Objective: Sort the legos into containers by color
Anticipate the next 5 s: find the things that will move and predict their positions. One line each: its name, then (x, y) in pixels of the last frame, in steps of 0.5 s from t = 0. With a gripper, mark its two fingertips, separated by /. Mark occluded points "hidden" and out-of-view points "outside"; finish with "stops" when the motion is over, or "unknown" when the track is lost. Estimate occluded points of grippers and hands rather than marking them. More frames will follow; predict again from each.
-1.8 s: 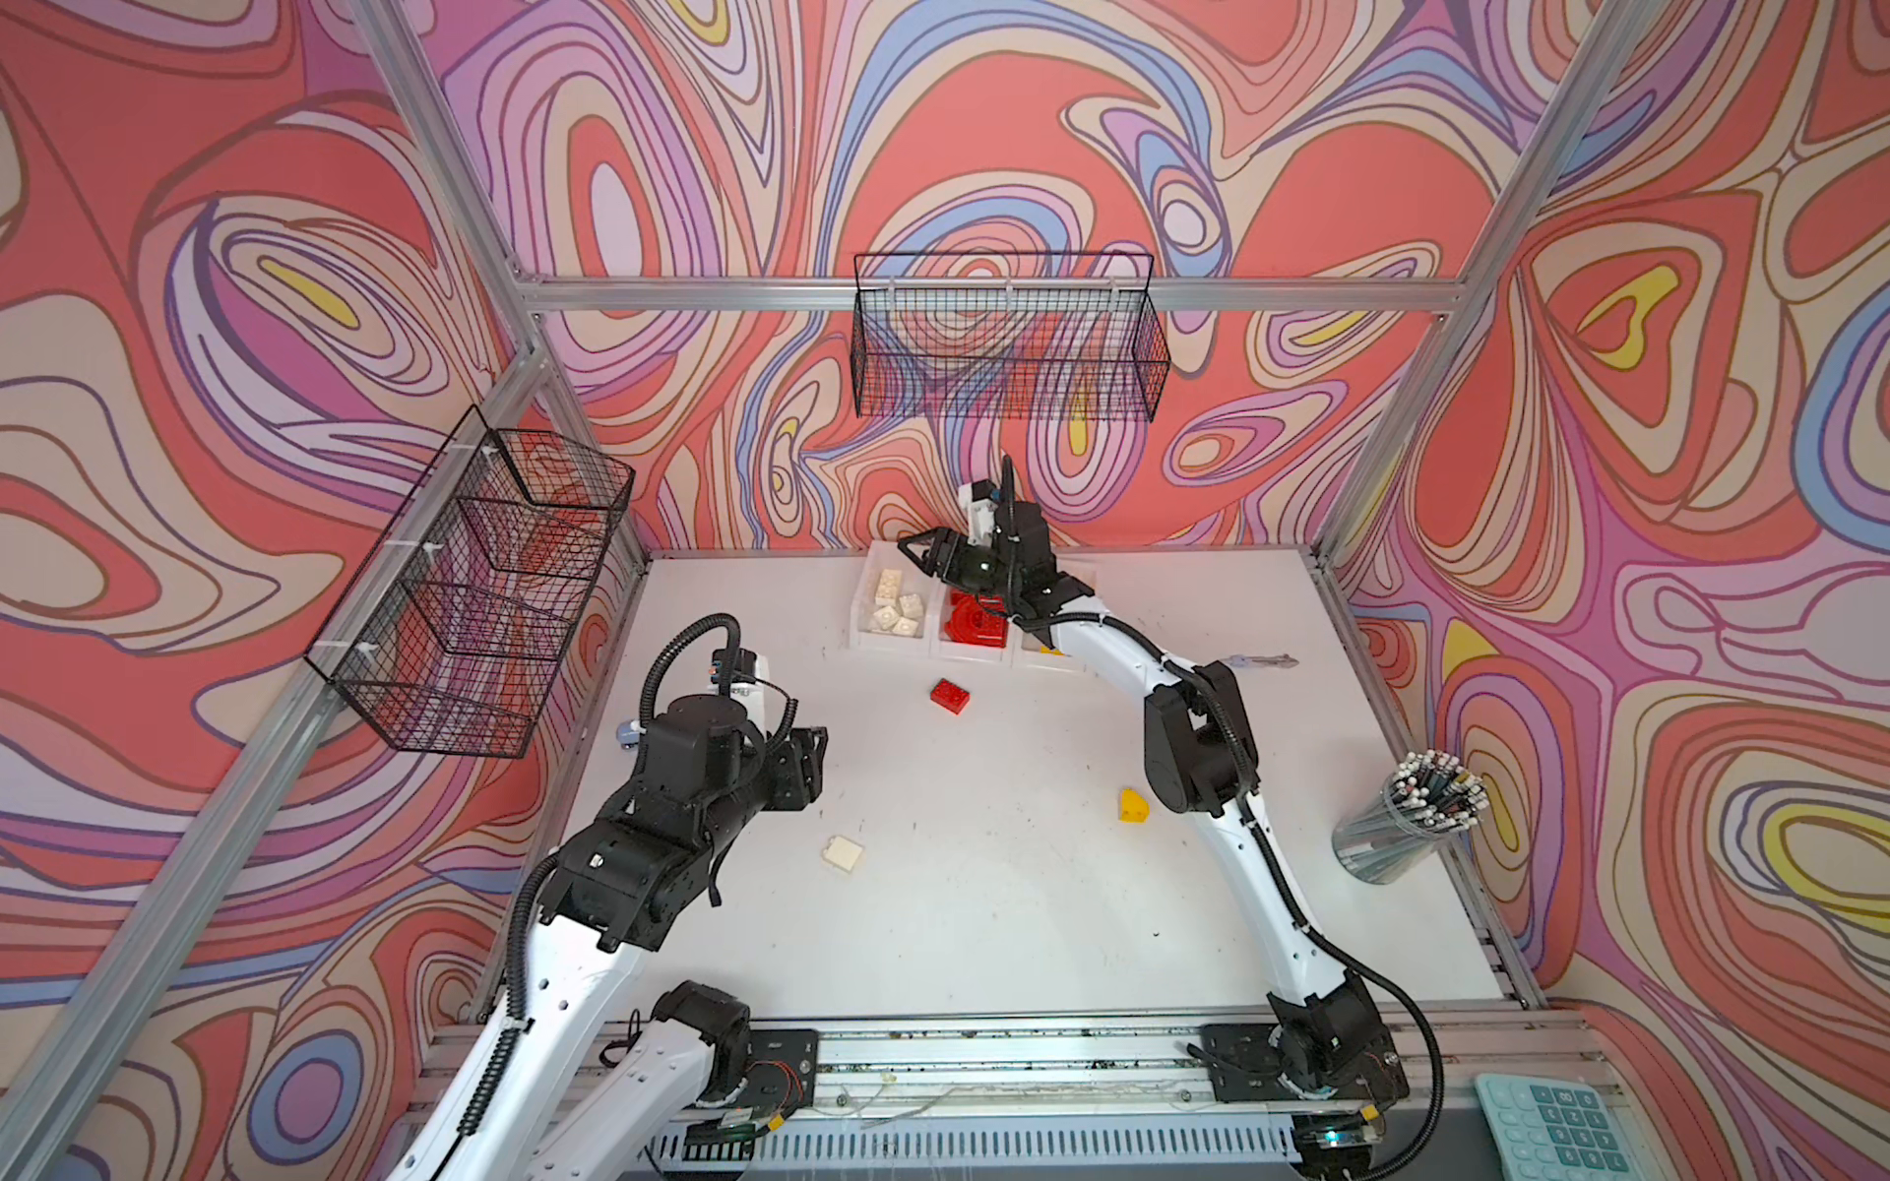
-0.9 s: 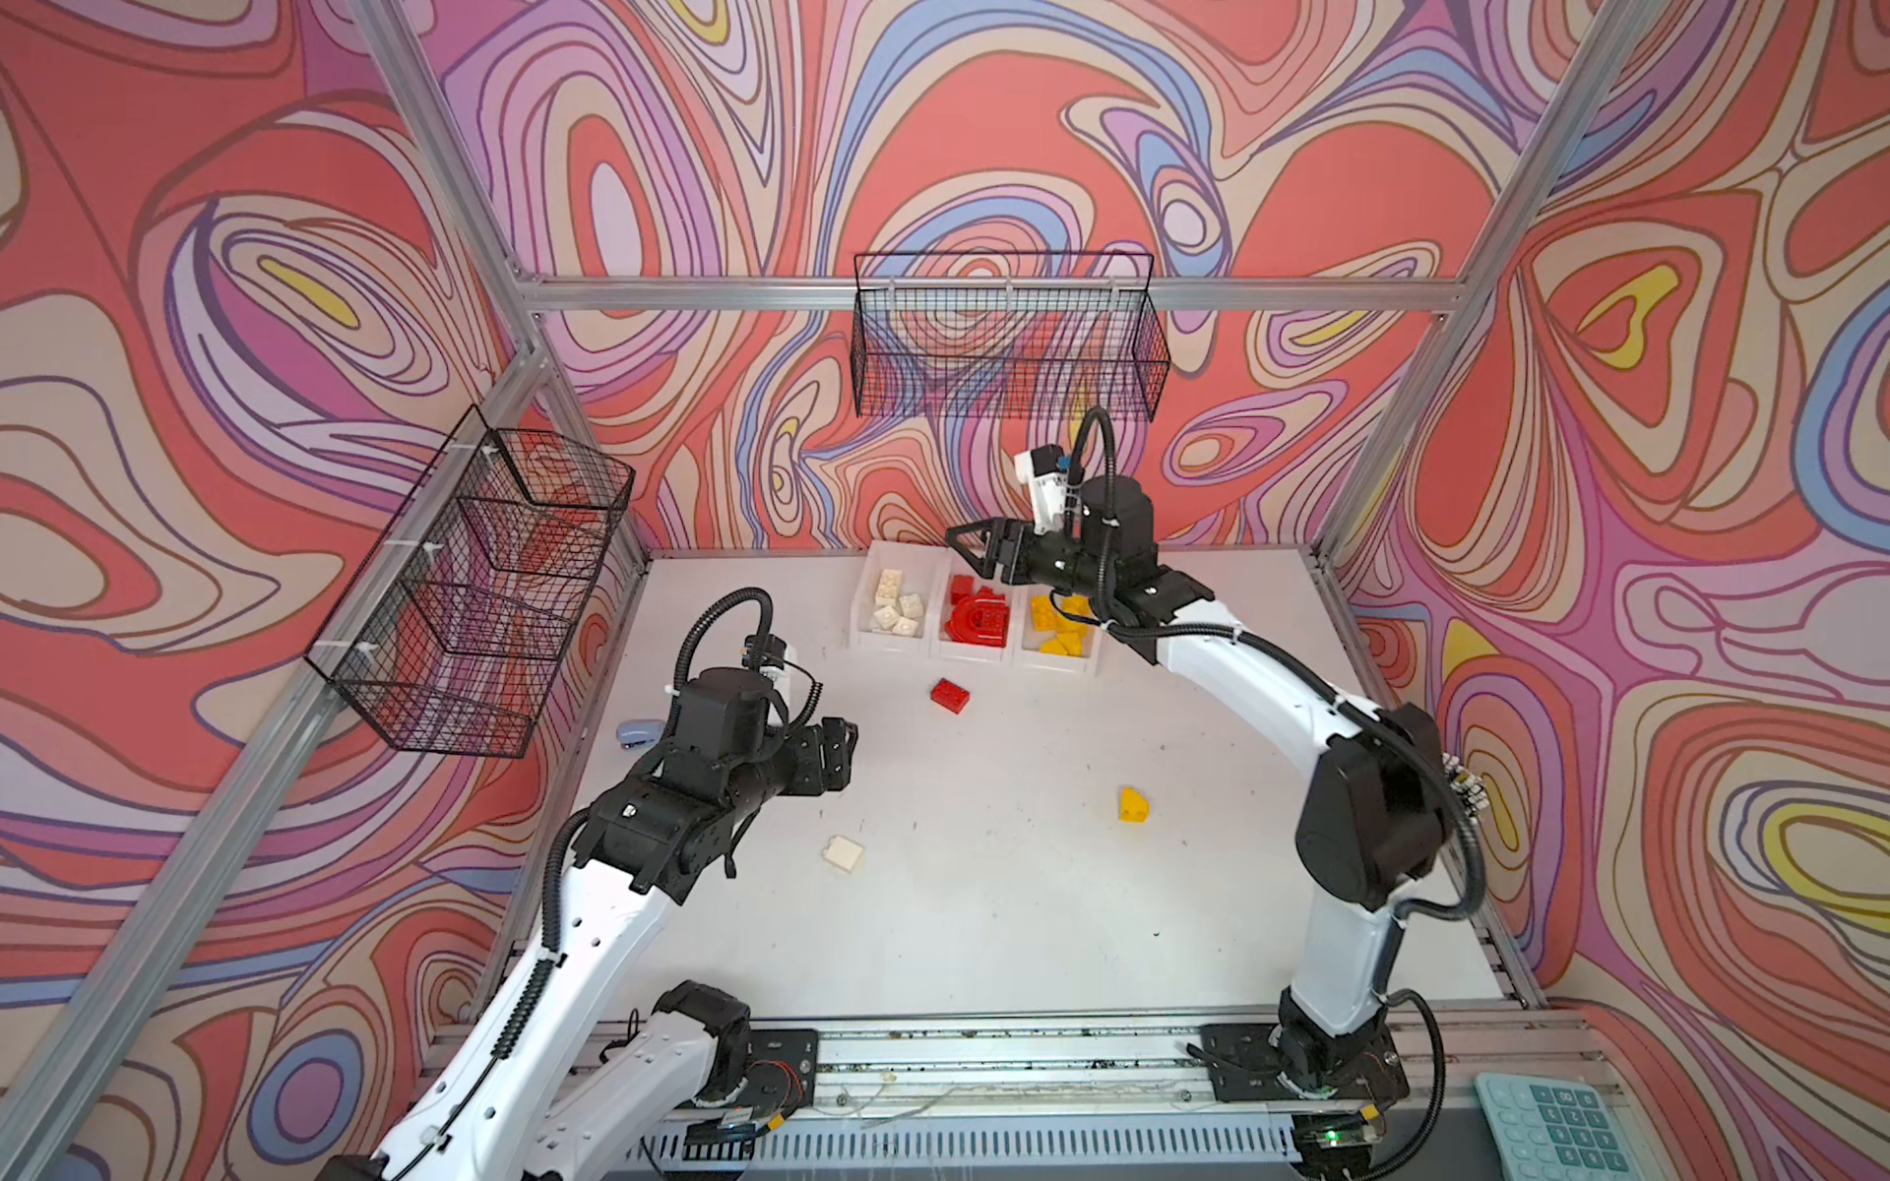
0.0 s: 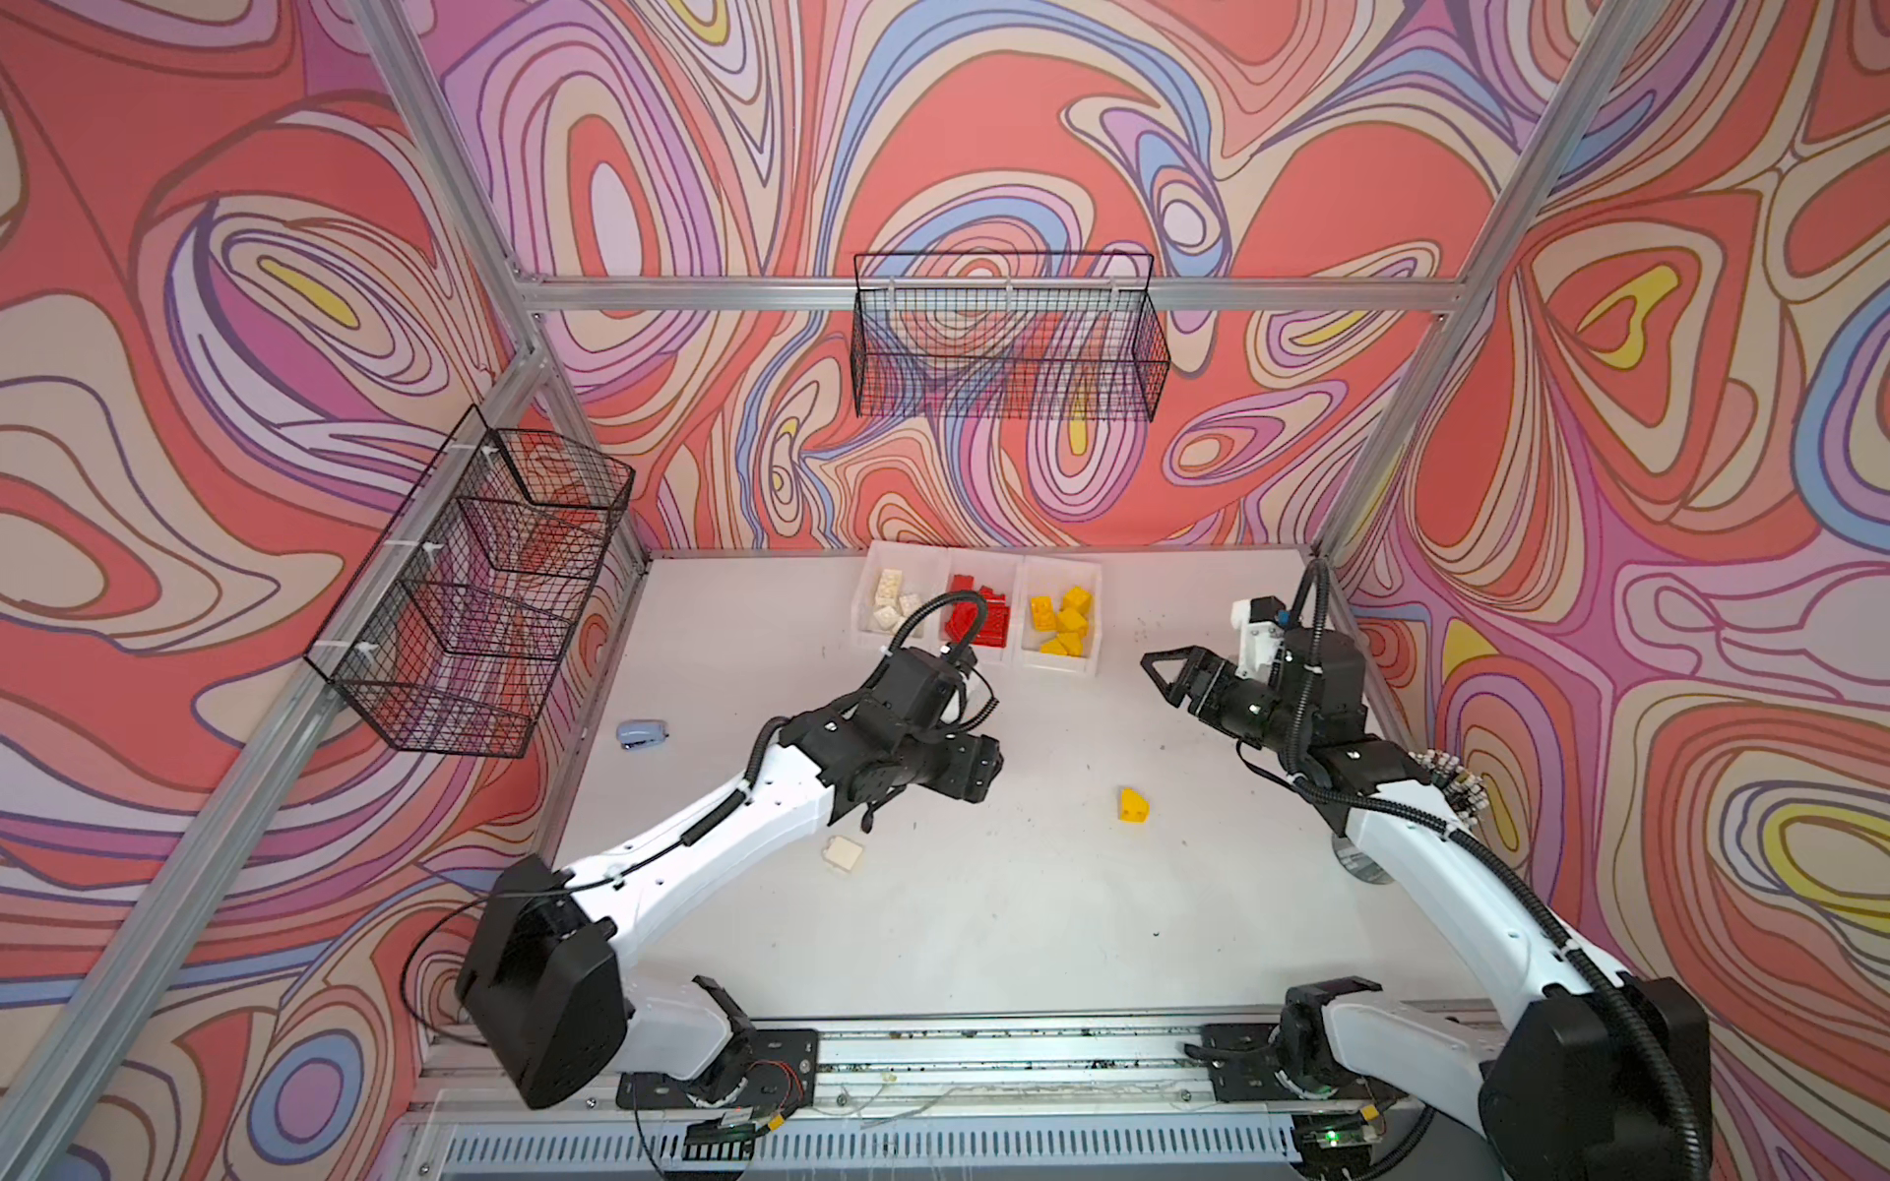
yellow lego brick: (1131, 803) (1131, 803) (1131, 803) (1131, 803) hidden hidden hidden hidden hidden hidden (1069, 626)
robot's left gripper: (945, 745)/(1000, 766) (1083, 748)/(1117, 782) (1121, 773)/(1151, 800) (1121, 791)/(1161, 811) (1109, 799)/(1147, 816) (1116, 795)/(1147, 808) (1123, 801)/(1143, 809) (1110, 773)/(1130, 779) (1064, 630)/(1084, 631) (1038, 606)/(1056, 602) (1049, 599)/(1079, 585)
robot's right gripper: (1143, 659)/(1179, 681) (1196, 645)/(1209, 679) (1236, 651)/(1244, 688) (1242, 653)/(1251, 691) (1241, 656)/(1250, 694) (1241, 656)/(1250, 693) (1241, 655)/(1251, 693) (1240, 660)/(1249, 697) (1236, 658)/(1245, 694) (1220, 659)/(1229, 694) (1209, 660)/(1220, 694)

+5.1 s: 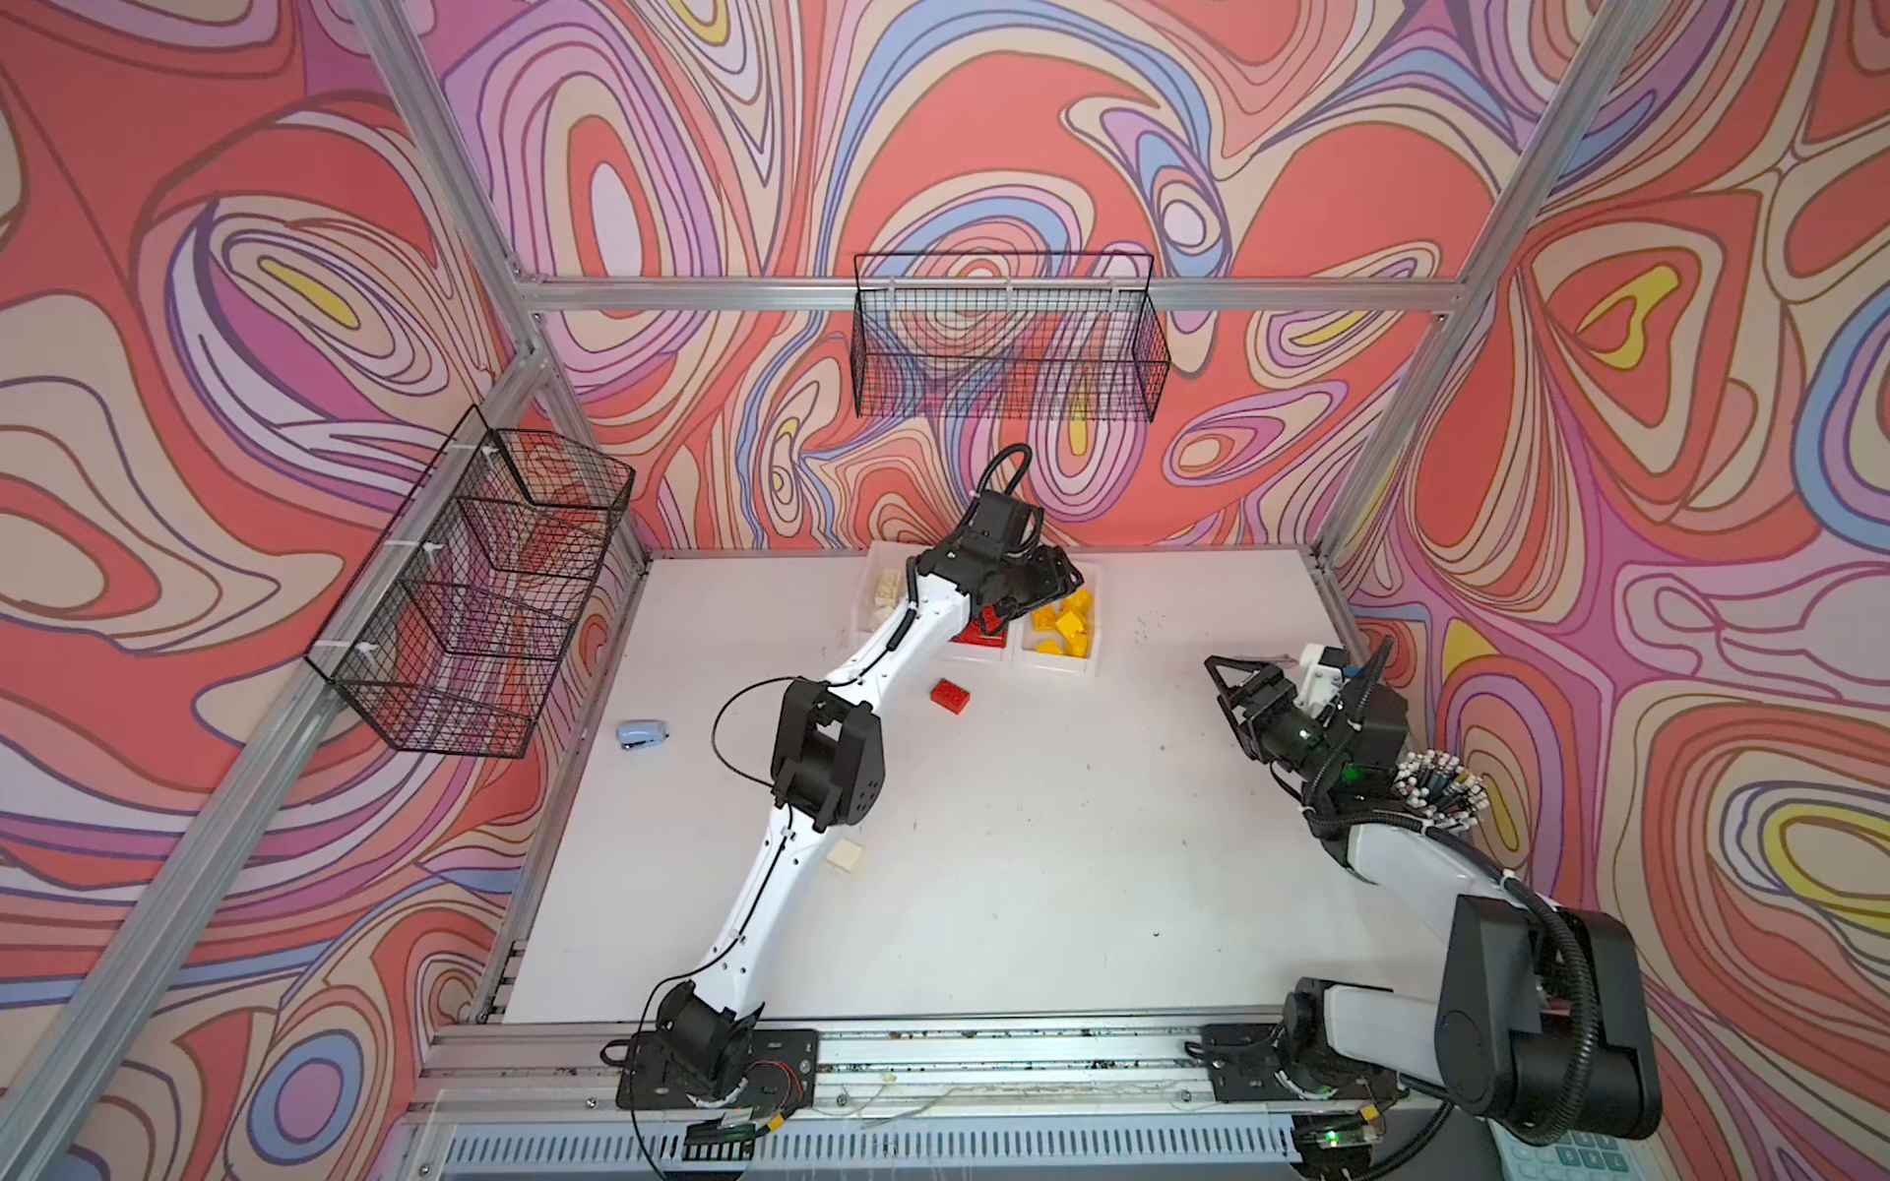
red lego brick: (948, 697) (948, 697) (948, 697) (948, 697) (948, 697) (948, 697) hidden (948, 650) (962, 618) stops
robot's left gripper: (1047, 597)/(1083, 580) (1026, 577)/(1071, 563) (902, 574)/(954, 564) (810, 723)/(870, 722) (803, 742)/(863, 742) stops
robot's right gripper: (1208, 661)/(1219, 694) (1158, 659)/(1177, 686) (1024, 630)/(1059, 633) (964, 688)/(998, 671) (949, 713)/(983, 686) (935, 717)/(967, 687) (941, 702)/(954, 691) (944, 684)/(958, 674) (955, 600)/(971, 592) (980, 585)/(995, 581) (972, 585)/(1011, 577)

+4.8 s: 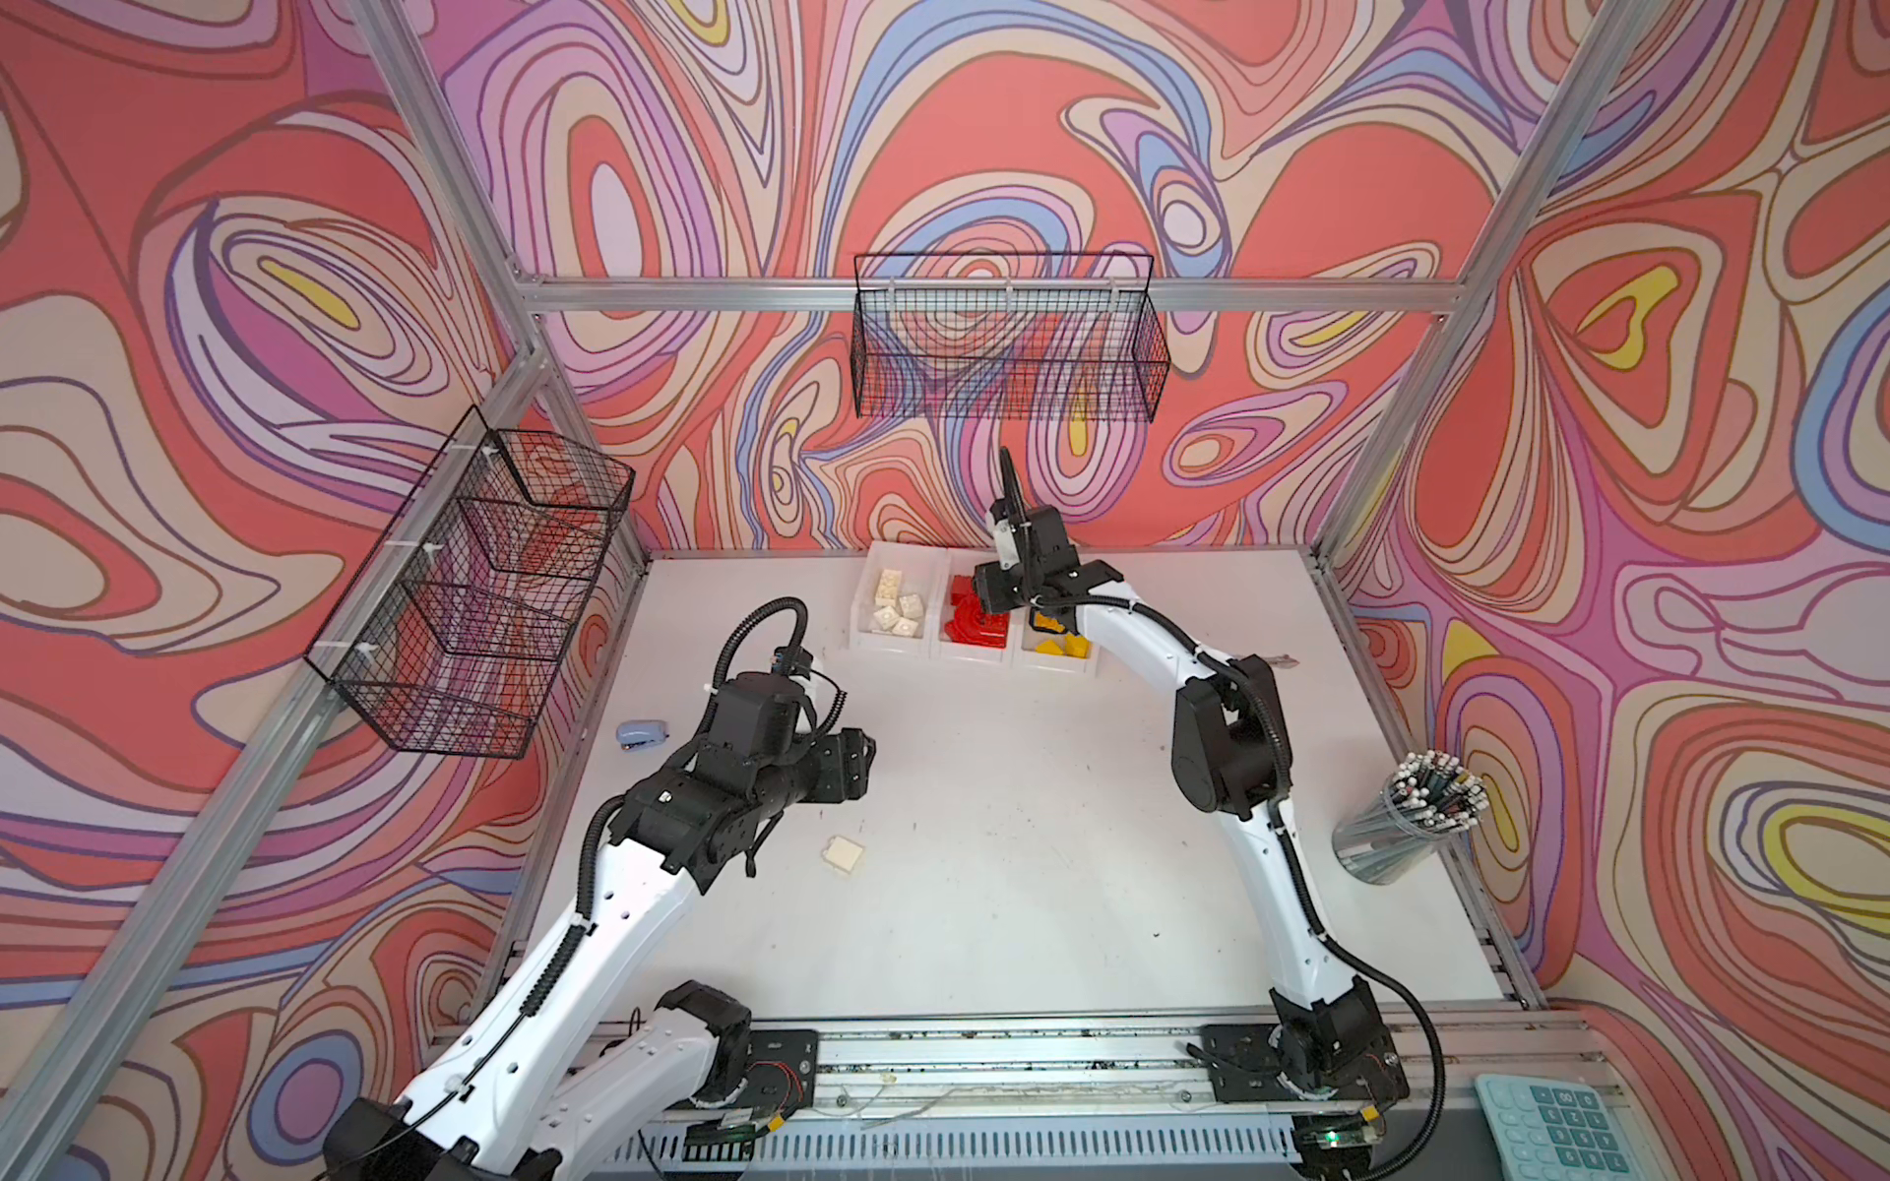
robot's left gripper: (812, 747)/(871, 747) (816, 782)/(870, 775) (793, 867)/(851, 852) (816, 886)/(875, 865) (841, 867)/(895, 846) (854, 829)/(903, 815) (846, 820)/(897, 806) (821, 875)/(871, 854) (839, 859)/(889, 837) (853, 820)/(901, 803) (852, 823)/(891, 816)
robot's right gripper: (974, 582)/(1005, 576) (980, 586)/(1022, 576) (1012, 586)/(1055, 579) (1029, 601)/(1071, 594) (1033, 616)/(1075, 610) stops

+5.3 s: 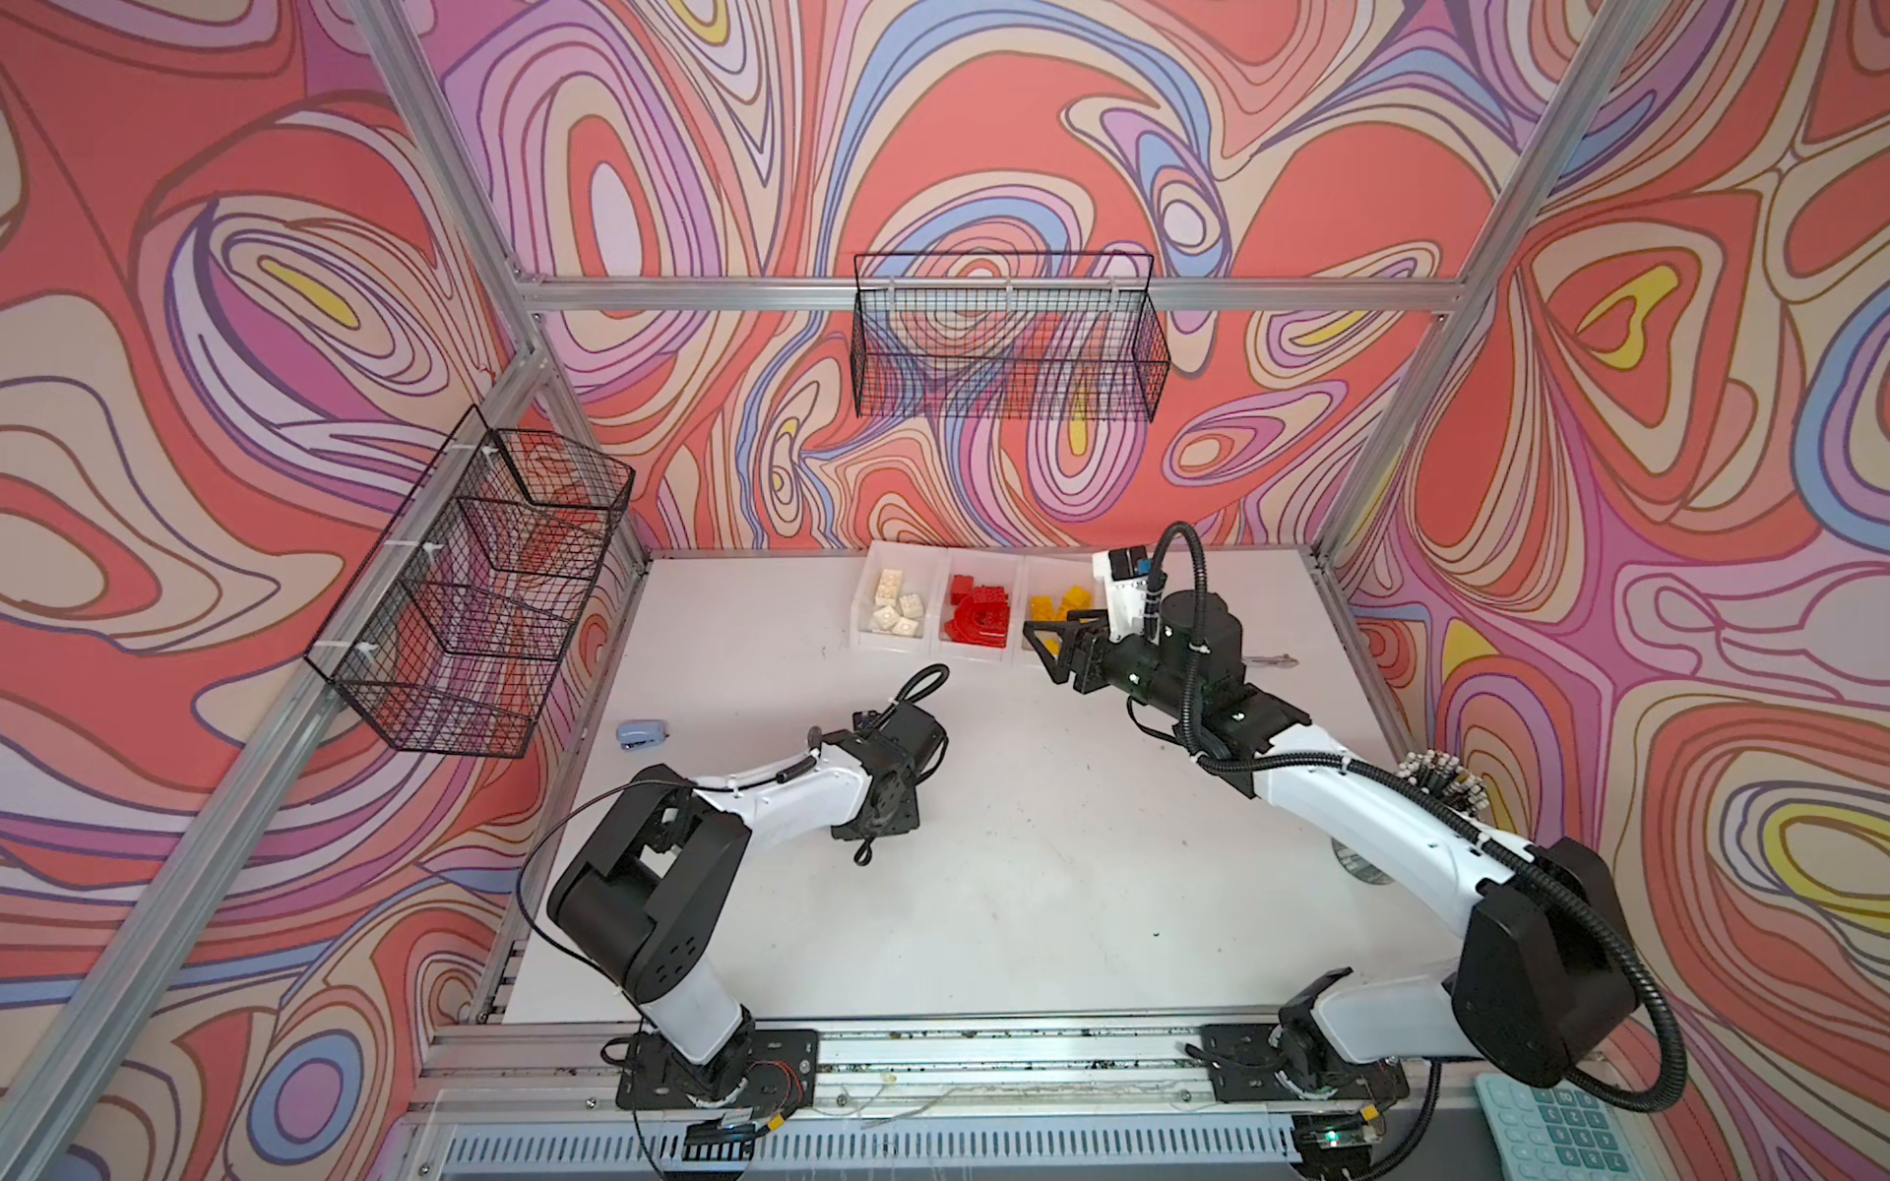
robot's left gripper: (862, 820)/(888, 816) (868, 796)/(887, 794) (878, 657)/(897, 652) (899, 590)/(916, 584) (889, 591)/(934, 575) (861, 550)/(923, 531) (766, 622)/(843, 606) (726, 723)/(804, 719) (717, 721)/(789, 718) (726, 743)/(797, 741) (717, 711)/(788, 705)
robot's right gripper: (1025, 627)/(1065, 617) (1021, 630)/(1060, 620) (1033, 668)/(1073, 656) (1019, 721)/(1069, 701) (1006, 745)/(1055, 723) (1019, 725)/(1071, 704) (1084, 695)/(1153, 685) (1135, 685)/(1211, 688) (1212, 689)/(1284, 705) (1196, 702)/(1268, 711) (1195, 678)/(1263, 685)

